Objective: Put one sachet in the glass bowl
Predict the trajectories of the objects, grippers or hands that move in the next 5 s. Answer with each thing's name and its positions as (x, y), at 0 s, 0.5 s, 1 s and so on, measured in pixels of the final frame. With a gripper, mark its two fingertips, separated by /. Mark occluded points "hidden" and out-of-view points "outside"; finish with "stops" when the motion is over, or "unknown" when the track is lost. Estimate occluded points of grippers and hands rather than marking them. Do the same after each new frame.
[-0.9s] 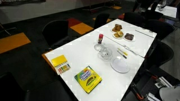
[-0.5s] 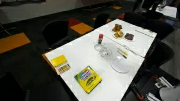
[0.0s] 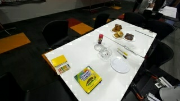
gripper: (154, 15)/(152, 18) (149, 21)/(153, 24) (140, 25)/(145, 27) (138, 24)/(143, 27) (128, 25)/(131, 28) (117, 34)/(117, 36) (115, 40)/(113, 41) (114, 42)/(112, 43) (114, 44)/(112, 45) (112, 43)/(110, 46) (109, 44)/(106, 47)

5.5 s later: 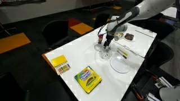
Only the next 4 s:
small red sachet: (107, 54) (107, 54) (107, 54) (105, 50) (103, 45) (103, 42) (106, 44) (111, 51) (109, 54)
glass lid: (99, 47) (99, 47) (99, 47) (97, 47) (96, 47) stops
gripper: (108, 46)/(105, 49) (108, 46)/(106, 49) (108, 48)/(107, 49) (107, 48)/(106, 49) (104, 44)/(104, 44) (104, 40)/(104, 40) (107, 43)/(107, 43) (113, 51)/(113, 51) (111, 50)/(112, 53)

